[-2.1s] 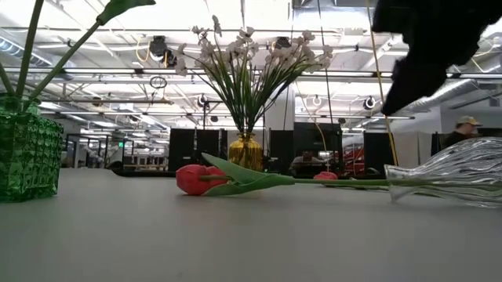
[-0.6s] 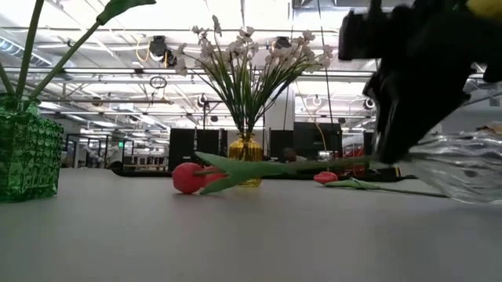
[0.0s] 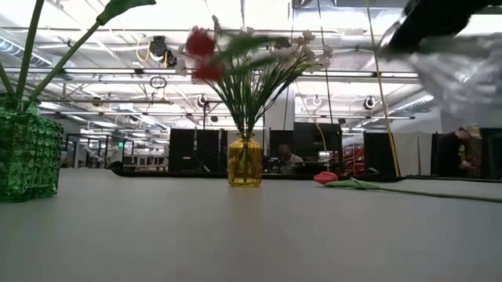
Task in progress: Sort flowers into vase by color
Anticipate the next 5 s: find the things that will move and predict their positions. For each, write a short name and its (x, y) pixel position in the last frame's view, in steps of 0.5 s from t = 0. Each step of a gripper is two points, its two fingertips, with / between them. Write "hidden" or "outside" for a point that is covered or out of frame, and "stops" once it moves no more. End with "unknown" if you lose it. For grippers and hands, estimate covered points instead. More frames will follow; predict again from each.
clear glass vase: (460, 71) (489, 28) (451, 108) (440, 141) (448, 143) (456, 145) (463, 145) (469, 145) (475, 144) stops
red tulip: (286, 45) hidden (384, 60) (395, 63) (412, 70) (429, 76) (440, 77) (446, 75) (452, 74) stops
red tulip: (298, 58) hidden (388, 60) (401, 63) (421, 70) (442, 76) (455, 77) (462, 75) (470, 74) stops
red tulip: (386, 188) (386, 188) (386, 188) (386, 188) (386, 188) (386, 188) (386, 188) (386, 188) (386, 188) (376, 166) (365, 144)
robot's right gripper: (392, 53)/(385, 62) outside (401, 51)/(405, 59) (387, 91)/(394, 93) (413, 111)/(413, 109) (434, 112)/(430, 111) (471, 114)/(460, 116) outside/(486, 111) outside outside/(500, 210) outside

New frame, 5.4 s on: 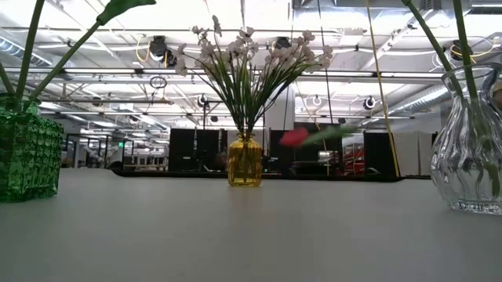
red tulip: (357, 127) (367, 70) hidden hidden hidden hidden hidden hidden hidden hidden hidden

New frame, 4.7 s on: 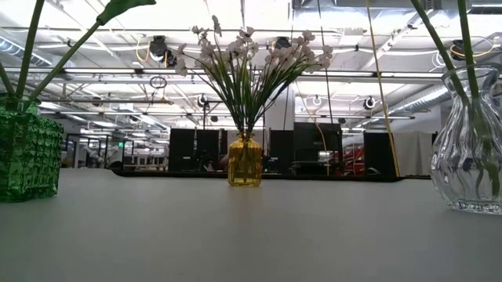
clear glass vase: (475, 144) (475, 144) (475, 144) (475, 144) (475, 144) (483, 145) (493, 146) (499, 147) stops
red tulip: (453, 74) (453, 74) (453, 74) (453, 74) (453, 74) (457, 62) (460, 47) (463, 38) stops
red tulip: (471, 74) (471, 74) (471, 74) (471, 74) (471, 74) (476, 61) (483, 44) (486, 34) stops
red tulip: hidden hidden (444, 16) (436, 25) (438, 27) hidden hidden hidden hidden hidden hidden
robot's right gripper: outside outside outside outside (393, 5)/(393, 6) outside outside/(412, 13) outside/(439, 6) (438, 1)/(433, 17) (419, 28)/(417, 39) (405, 40)/(405, 41)

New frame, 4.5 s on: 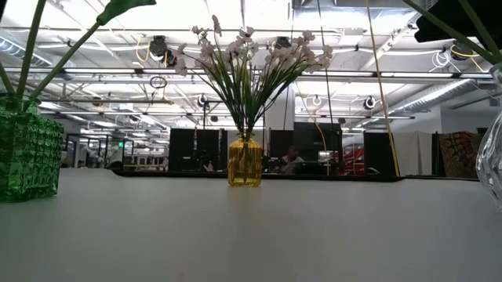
red tulip: (463, 38) (463, 38) (463, 38) (462, 38) (457, 38) (464, 34) (479, 26) (493, 9) hidden hidden hidden
red tulip: (486, 34) (486, 34) (486, 34) (486, 34) (483, 34) (486, 29) (492, 20) hidden hidden hidden hidden
robot's right gripper: (419, 28)/(417, 39) (405, 40)/(405, 41) (432, 17)/(432, 17) outside/(413, 9) outside/(377, 7) outside outside outside/(460, 1) outside outside outside

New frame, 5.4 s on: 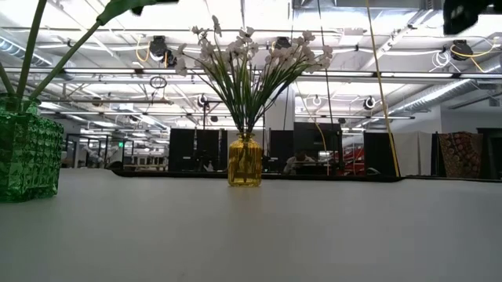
robot's left gripper: outside (145, 38)/(145, 37) (129, 51)/(129, 50) (121, 69)/(121, 69) (124, 77)/(123, 76) (124, 78)/(122, 77) (124, 77)/(123, 76) (128, 71)/(127, 70) (125, 69)/(125, 69) (121, 62)/(120, 62) (123, 65)/(121, 64)
robot's right gripper: outside (432, 53)/(432, 53) (430, 62)/(430, 62) (412, 73)/(412, 73) (415, 66)/(415, 66) (404, 70)/(404, 70) (399, 74)/(399, 74) stops

